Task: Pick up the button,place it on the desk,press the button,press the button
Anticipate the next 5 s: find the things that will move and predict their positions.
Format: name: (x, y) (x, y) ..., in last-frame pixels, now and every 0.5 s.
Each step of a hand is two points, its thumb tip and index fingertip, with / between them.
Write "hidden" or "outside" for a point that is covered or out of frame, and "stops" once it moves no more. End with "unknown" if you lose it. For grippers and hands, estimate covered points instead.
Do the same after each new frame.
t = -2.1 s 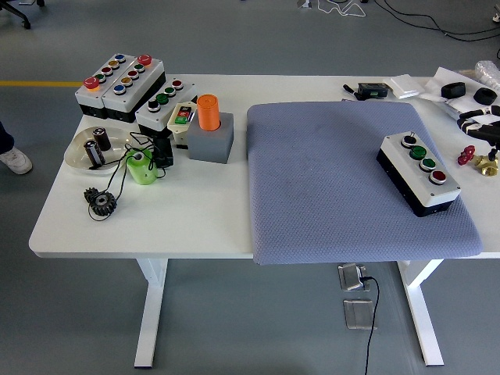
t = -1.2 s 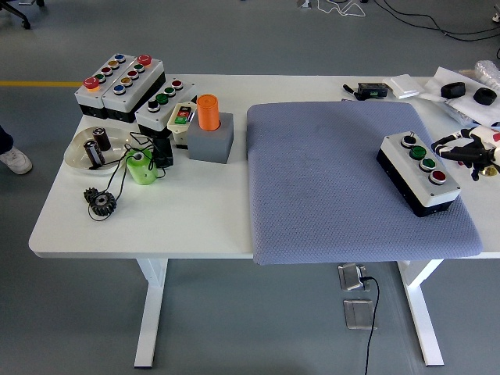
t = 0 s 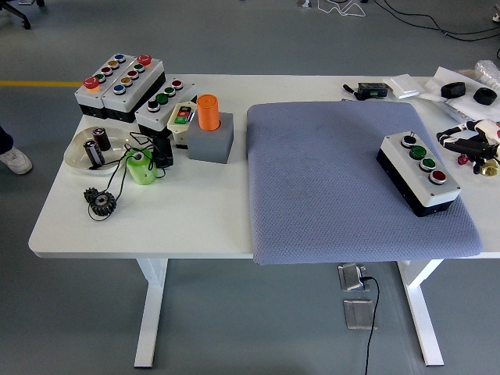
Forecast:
white and black four-button control box: (419, 173) (419, 173) (419, 173) (419, 173) (419, 174) (415, 167) (393, 163) (353, 180) (343, 188) (344, 190) (347, 192)
five-fingered robot hand: (439, 139)/(436, 136) (429, 140)/(442, 123) (400, 164)/(436, 129) (394, 178)/(429, 142) (398, 182)/(431, 146) (399, 177)/(427, 140) (379, 177)/(396, 135) (345, 200)/(337, 153) (337, 209)/(323, 161) (338, 211)/(323, 164) (342, 213)/(325, 165)

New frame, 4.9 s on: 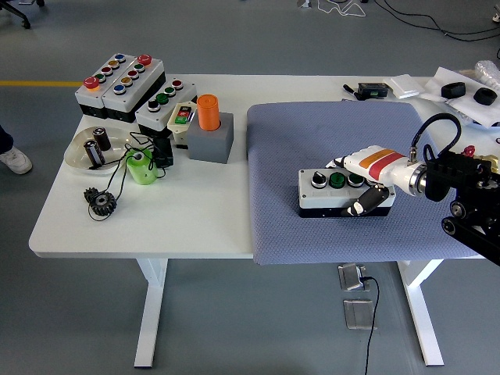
five-fingered robot hand: (341, 213)/(326, 166) (345, 211)/(323, 160) (348, 206)/(327, 157) (346, 200)/(327, 152) (339, 190)/(316, 131) (385, 167)/(377, 135) (391, 187)/(384, 170) (385, 190)/(379, 176) (385, 189)/(380, 176) (386, 192)/(382, 179) (385, 194)/(382, 179)

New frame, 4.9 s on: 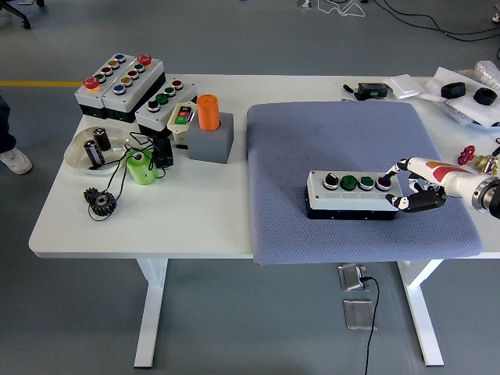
five-fingered robot hand: (386, 196)/(383, 181) (383, 186)/(379, 172) (370, 190)/(366, 179) (365, 193)/(363, 179) (363, 196)/(361, 180) (365, 196)/(362, 180) (368, 191)/(366, 177) (369, 189)/(367, 175) (368, 175)/(365, 161) (388, 120)/(389, 98) (464, 81)/(444, 55)

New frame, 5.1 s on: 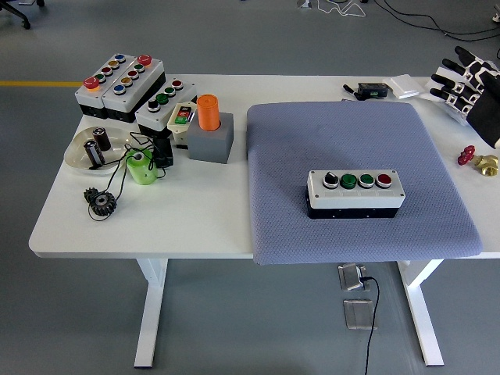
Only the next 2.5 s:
five-fingered robot hand: (482, 74)/(456, 48) (498, 80)/(485, 57) (498, 80)/(498, 41) (498, 70)/(494, 36) (498, 81)/(498, 42) (498, 75)/(498, 37)

